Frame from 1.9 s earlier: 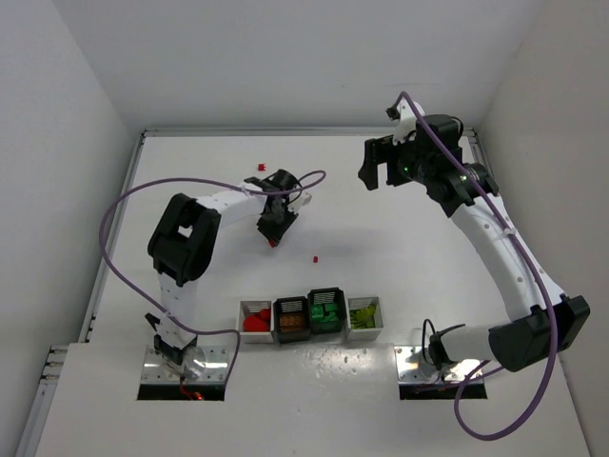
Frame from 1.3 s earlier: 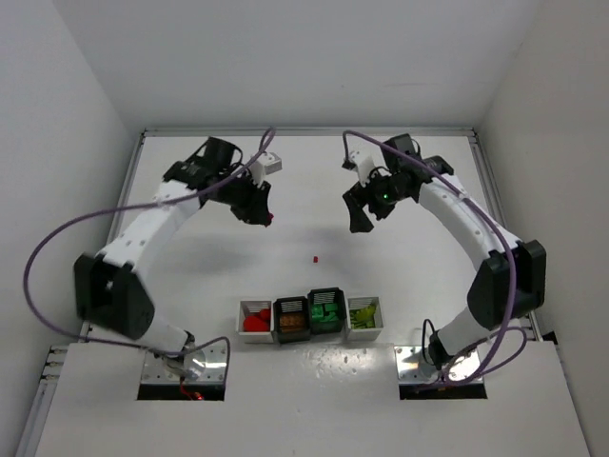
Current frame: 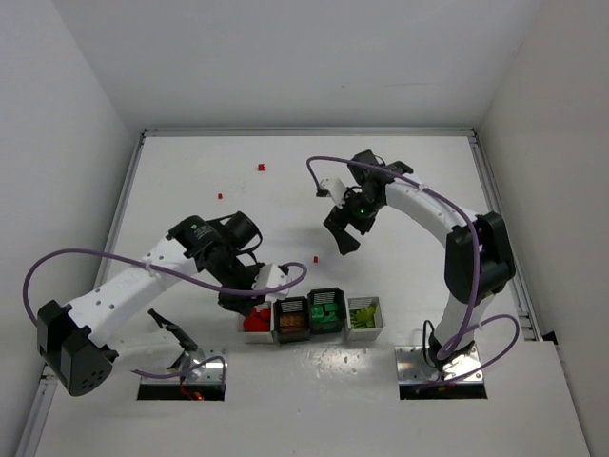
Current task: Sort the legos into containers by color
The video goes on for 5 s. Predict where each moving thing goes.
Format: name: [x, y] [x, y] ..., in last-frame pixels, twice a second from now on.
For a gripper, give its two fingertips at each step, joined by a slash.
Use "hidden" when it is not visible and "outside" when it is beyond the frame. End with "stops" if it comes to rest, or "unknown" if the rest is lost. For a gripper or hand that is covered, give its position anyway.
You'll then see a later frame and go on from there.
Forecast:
robot's left gripper: [254, 306]/[250, 316] [258, 275]/[256, 296] [233, 204]/[250, 212] [222, 201]/[241, 202] [218, 207]/[237, 207] [216, 212]/[235, 212] [214, 213]/[233, 212] [214, 213]/[232, 212] [213, 213]/[234, 213] [189, 190]/[220, 186] [186, 205]/[216, 200]
robot's right gripper: [342, 252]/[355, 229] [335, 257]/[345, 234] [325, 253]/[337, 238] [318, 251]/[332, 244] [314, 260]/[328, 253] [312, 263]/[324, 257] [313, 261]/[323, 256] [316, 259]/[318, 258] [318, 246]/[319, 244] [298, 269]/[299, 267] [262, 304]/[261, 301]

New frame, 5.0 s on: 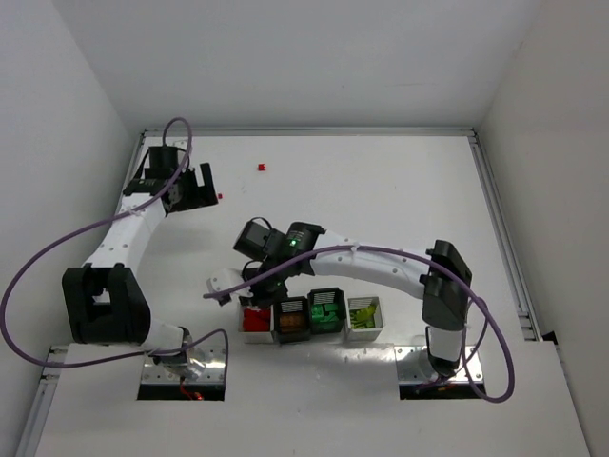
tiny red lego: [220, 196] [220, 196] [220, 196] hidden hidden [224, 196] [234, 213] hidden hidden hidden hidden
robot's left gripper: [186, 206]/[216, 200] [190, 211]/[218, 205] [208, 207]/[220, 205] [217, 201]/[228, 200] [218, 203]/[228, 202] [219, 196]/[228, 195] [228, 199]/[230, 199] [272, 234]/[272, 235] [269, 303]/[268, 305] [263, 309]/[258, 320] [266, 243]/[267, 257]
robot's right gripper: [262, 306]/[261, 304] [265, 322]/[255, 303] [260, 265]/[262, 246] [302, 200]/[316, 186] [307, 198]/[321, 183] [306, 199]/[320, 185] [306, 202]/[320, 188] [336, 196]/[354, 190] [342, 197]/[360, 192] stops

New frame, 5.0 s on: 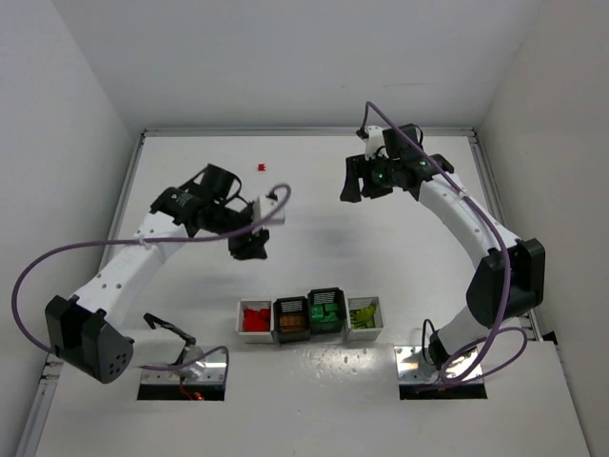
red notched lego: [262, 168] hidden hidden hidden hidden hidden hidden [266, 218] [266, 254] [260, 295] [258, 313]
robot's left gripper: [266, 243]/[267, 257] [248, 201]/[261, 205] [248, 191]/[269, 192] [254, 175]/[274, 174] [258, 171]/[270, 171] [259, 170]/[271, 169] [265, 169]/[270, 169] [264, 185]/[268, 188] [263, 276]/[263, 283] [258, 304]/[254, 314] [264, 291]/[255, 316]
robot's right gripper: [342, 197]/[361, 192] [352, 181]/[378, 171] [372, 190]/[399, 179] [374, 188]/[402, 179] [372, 190]/[400, 181] [371, 190]/[398, 181] [370, 190]/[397, 181] [364, 193]/[390, 184] [357, 195]/[381, 186] stops

